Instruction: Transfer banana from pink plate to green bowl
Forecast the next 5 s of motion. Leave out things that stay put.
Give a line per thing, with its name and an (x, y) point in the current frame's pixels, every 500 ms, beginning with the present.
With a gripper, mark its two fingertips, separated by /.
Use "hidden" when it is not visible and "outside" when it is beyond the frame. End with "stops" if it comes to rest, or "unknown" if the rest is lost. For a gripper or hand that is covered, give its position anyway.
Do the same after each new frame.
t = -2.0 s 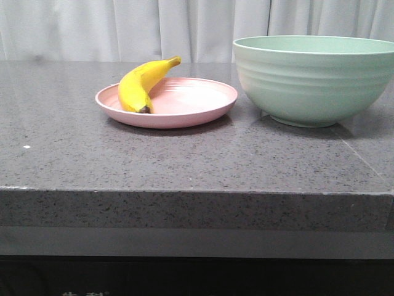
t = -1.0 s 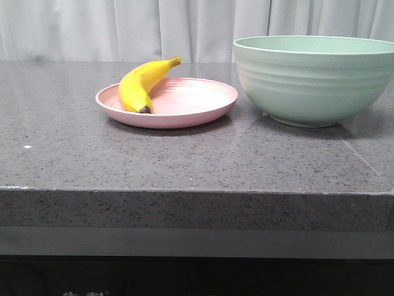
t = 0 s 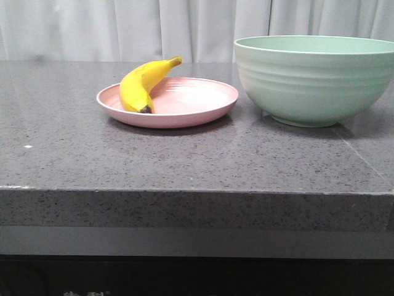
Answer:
yellow banana: (142, 82) (142, 82) (142, 82) (142, 82) (142, 82) (142, 82) (157, 59) (171, 35) (183, 12) (188, 4) (180, 8)
robot's left gripper: outside outside outside (94, 62)/(135, 54) (117, 89)/(156, 81) (117, 105)/(156, 98) (127, 109)/(147, 106) (123, 54)/(142, 55) (116, 10)/(136, 13) (112, 13)/(132, 17) (110, 15)/(130, 19)

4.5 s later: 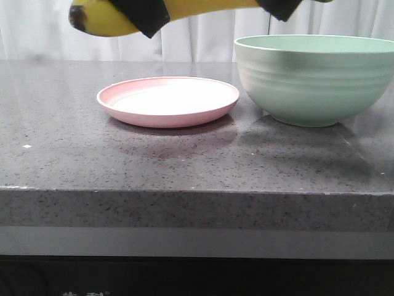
yellow banana: (188, 4) (180, 8) (173, 13) (165, 18) hidden hidden (332, 41) (343, 71) (349, 70) stops
robot's left gripper: (112, 13)/(132, 17) (110, 15)/(130, 19) (108, 15)/(127, 20) outside outside outside outside outside outside outside outside
robot's right gripper: outside outside outside outside outside outside (381, 13)/outside (379, 11)/outside outside outside outside

